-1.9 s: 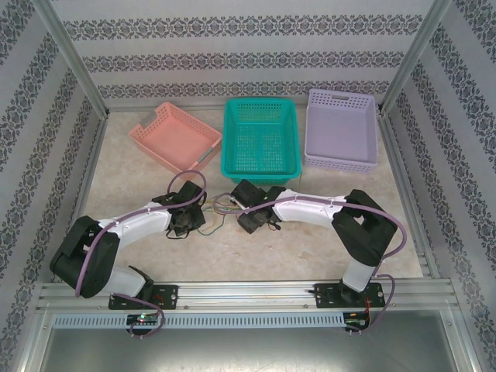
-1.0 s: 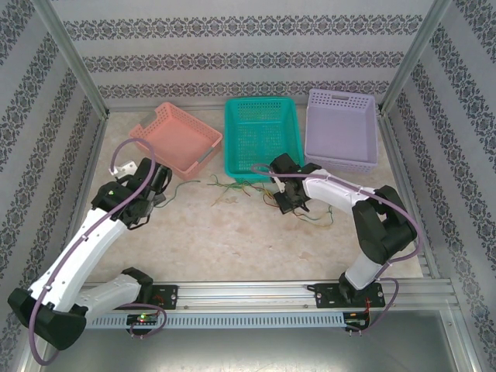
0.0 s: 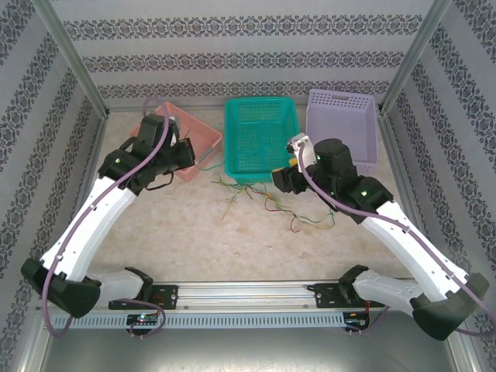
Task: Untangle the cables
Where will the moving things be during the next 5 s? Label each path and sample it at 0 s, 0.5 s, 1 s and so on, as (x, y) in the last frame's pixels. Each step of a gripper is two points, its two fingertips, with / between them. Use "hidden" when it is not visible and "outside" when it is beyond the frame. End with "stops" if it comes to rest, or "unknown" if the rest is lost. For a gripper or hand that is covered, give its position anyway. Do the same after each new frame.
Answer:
blue cable: (205, 164) (210, 158) (209, 150) (210, 145) (194, 128) (181, 115) (178, 127) (178, 145) stops
robot's left gripper: (190, 152)/(190, 152) (209, 151)/(209, 151) (208, 146)/(208, 146) (198, 123)/(198, 123) (188, 118)/(188, 118) (154, 105)/(154, 105) (135, 101)/(135, 100) (151, 123)/(151, 123) (156, 139)/(162, 139) (143, 124)/(163, 120) (203, 179)/(210, 174)
robot's right gripper: (274, 173)/(289, 164) (261, 167)/(273, 151) (265, 160)/(265, 160) (245, 197)/(245, 196) (242, 196)/(244, 191) (280, 165)/(296, 156) (285, 166)/(300, 162) (281, 170)/(296, 166) (280, 173)/(295, 169) (278, 172)/(293, 168) (272, 207)/(284, 203)

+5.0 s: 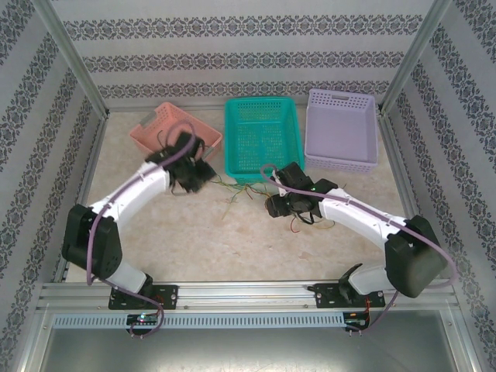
red cable: (274, 208) (274, 208) (271, 211) (268, 214) (268, 215) (268, 213) (264, 203) (270, 177) (304, 165) (310, 164) (308, 136)
yellow-green cable: (285, 206) (285, 206) (288, 217) (290, 228) (291, 232) (285, 234) (260, 238) (254, 212) (239, 226) stops
long yellow-green cable: (277, 205) (277, 205) (278, 217) (279, 229) (279, 233) (272, 235) (245, 240) (241, 215) (226, 228) stops
short yellow-green cable: (235, 193) (235, 193) (232, 198) (230, 202) (229, 206) (224, 212) (204, 228) (201, 207) (182, 221) (181, 216) (183, 207)
robot's left gripper: (204, 182)/(211, 176) (236, 208)/(240, 204) (246, 210)/(256, 199) (261, 204)/(274, 190) (236, 209)/(252, 196) (243, 215)/(253, 206) (216, 211)/(217, 210) (204, 189)/(205, 186) (189, 207)/(191, 205) (188, 204)/(195, 194) (193, 186)/(204, 168)
robot's right gripper: (272, 207)/(284, 204) (289, 218)/(302, 219) (290, 225)/(290, 225) (281, 220)/(281, 220) (281, 221)/(281, 221) (281, 219)/(282, 219) (315, 196)/(316, 196) (315, 169)/(316, 169) (329, 164)/(329, 164) (335, 143)/(335, 143) (342, 106)/(342, 106)

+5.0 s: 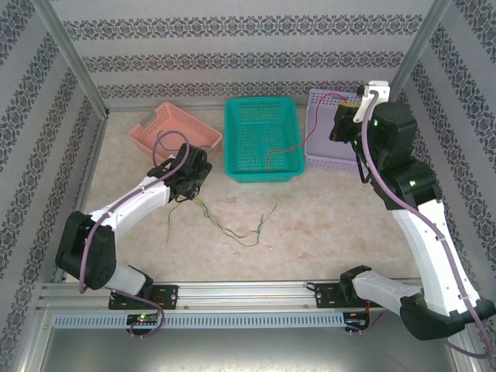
red cable: (308, 136) (281, 102) (262, 128) (257, 148) (256, 150) (256, 150) (256, 150) (256, 150) (258, 149) stops
yellow-green cable: (240, 226) (240, 226) (240, 226) (240, 226) (240, 226) (240, 226) (240, 225) (239, 222) (238, 213) (237, 204) (242, 202)
long yellow-green cable: (226, 228) (226, 228) (226, 228) (226, 228) (226, 228) (226, 228) (226, 228) (227, 227) (222, 218) (216, 207) (223, 206)
short yellow-green cable: (183, 207) (183, 207) (183, 207) (183, 207) (183, 207) (183, 207) (183, 207) (182, 215) (184, 216) (186, 215) (195, 212)
robot's left gripper: (193, 187)/(204, 169) (192, 184)/(205, 164) (184, 178)/(197, 159) (183, 183)/(197, 164) (180, 214)/(192, 198) (196, 219)/(205, 207) (192, 219)/(201, 209) (192, 217)/(202, 203) (192, 201)/(194, 199) (183, 198)/(185, 195) (169, 204)/(176, 194)
robot's right gripper: (342, 106)/(343, 106) (306, 69)/(307, 69) (282, 118)/(283, 119) (279, 125)/(293, 130) (255, 177)/(267, 173) (223, 231)/(231, 224) (214, 224)/(218, 221) (218, 223)/(218, 223) (229, 216)/(230, 215) (256, 200)/(256, 200) (267, 211)/(267, 211)

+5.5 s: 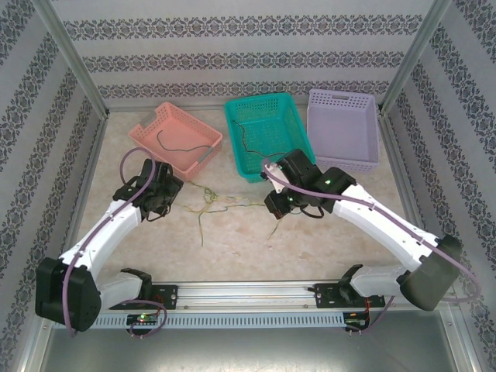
yellow-green cable: (250, 202) (254, 186) (250, 178) (257, 177) (265, 151) (301, 112) (325, 105) (328, 120) (332, 130) (327, 134) (323, 138)
long yellow-green cable: (233, 208) (232, 205) (244, 215) (236, 213) stops
short yellow-green cable: (205, 209) (218, 175) (205, 198) stops
purple basket: (343, 130) (343, 130) (343, 130) (343, 130) (343, 130) (343, 130) (343, 130) (343, 133) (344, 137) (345, 140) (346, 143)
robot's left gripper: (167, 203)/(177, 186) (173, 192)/(181, 172) (191, 201)/(195, 187) (164, 212)/(170, 194) (177, 173)/(183, 154) (212, 141)/(221, 125) (207, 148)/(217, 133) (201, 151)/(211, 137) (204, 153)/(215, 139) (207, 155)/(218, 142) (207, 156)/(218, 142)
robot's right gripper: (269, 205)/(269, 204) (276, 193)/(276, 193) (274, 189)/(274, 189) (277, 187)/(277, 187) (276, 174)/(276, 174) (314, 116)/(315, 116) (332, 112)/(332, 112) (329, 141)/(329, 141) (334, 146)/(334, 146) (328, 157)/(328, 157) (328, 120)/(339, 128)

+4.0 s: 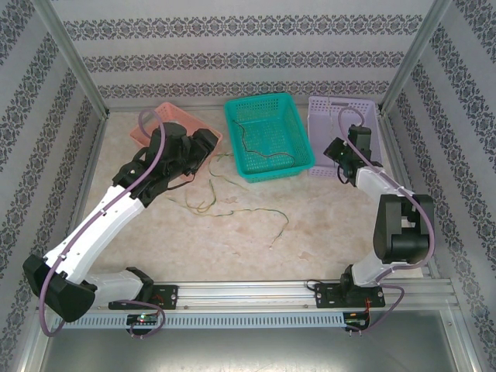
yellow-green cable: (332, 130) (327, 134) (323, 138) (319, 141) stops
robot's left gripper: (204, 153)/(215, 139) (207, 155)/(218, 142) (207, 155)/(218, 142) (231, 160)/(244, 153) (241, 161)/(254, 157) (241, 161)/(254, 157) (242, 161)/(253, 157) (241, 162)/(252, 158) (239, 161)/(250, 157) (243, 163)/(254, 160) (244, 162)/(254, 158)
robot's right gripper: (334, 146)/(334, 146) (328, 156)/(328, 157) (328, 122)/(339, 130) (316, 115)/(324, 120) (315, 111)/(319, 115) (314, 111)/(318, 115) (315, 110)/(315, 110) (320, 111)/(320, 111) (317, 129)/(322, 132) (312, 136)/(316, 139) (310, 134)/(315, 138)

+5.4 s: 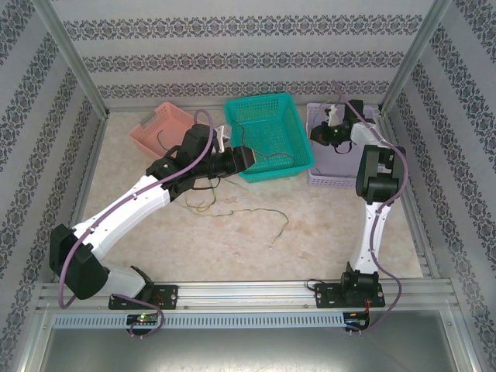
yellow-green cable: (317, 141) (320, 149) (319, 155) (317, 160) (315, 163) (313, 163) (310, 163) (314, 160) stops
teal basket: (269, 137) (268, 137) (267, 137) (266, 138) (264, 138) (261, 137) stops
purple basket: (343, 144) (343, 151) (342, 157) (340, 162) (338, 165) (334, 165) (329, 164) stops
robot's left gripper: (244, 162)/(254, 158) (245, 162)/(255, 158) (254, 169)/(263, 167) (309, 227)/(320, 232) (328, 219)/(342, 222) (327, 216)/(341, 218) (328, 215)/(340, 218) (326, 207)/(341, 209) (253, 175)/(266, 171) (167, 213)/(179, 199) (173, 207)/(180, 198)
robot's right gripper: (309, 137)/(309, 137) (313, 133)/(314, 134) (313, 150)/(314, 151) (314, 146)/(314, 147) (314, 153)/(314, 153) (311, 158)/(311, 159) (300, 163)/(301, 164) (313, 136)/(320, 144) (321, 134)/(329, 140) (248, 207)/(259, 202) (244, 211)/(254, 206)

